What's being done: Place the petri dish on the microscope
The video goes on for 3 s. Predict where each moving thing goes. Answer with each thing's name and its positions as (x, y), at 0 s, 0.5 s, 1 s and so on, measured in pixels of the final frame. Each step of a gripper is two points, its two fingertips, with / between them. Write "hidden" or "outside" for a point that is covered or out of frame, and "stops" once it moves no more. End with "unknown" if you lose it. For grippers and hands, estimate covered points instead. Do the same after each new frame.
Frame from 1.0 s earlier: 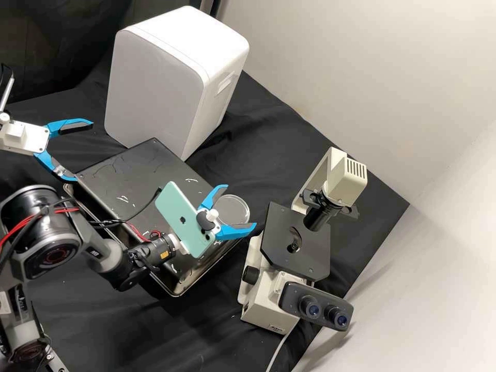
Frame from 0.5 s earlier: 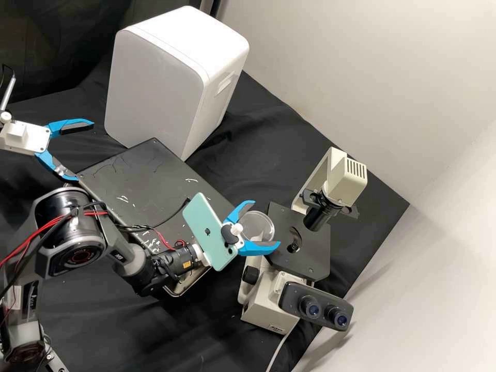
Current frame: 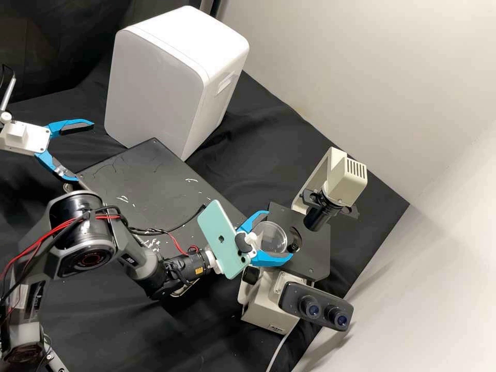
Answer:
clear petri dish: (269, 239) (274, 232) (283, 231) (287, 231) (288, 232) stops
right gripper: (269, 212)/(293, 255) (273, 205)/(299, 245) (282, 205)/(307, 244) (286, 205)/(312, 244) (285, 204)/(313, 246) (281, 202)/(314, 249) (279, 201)/(315, 252)

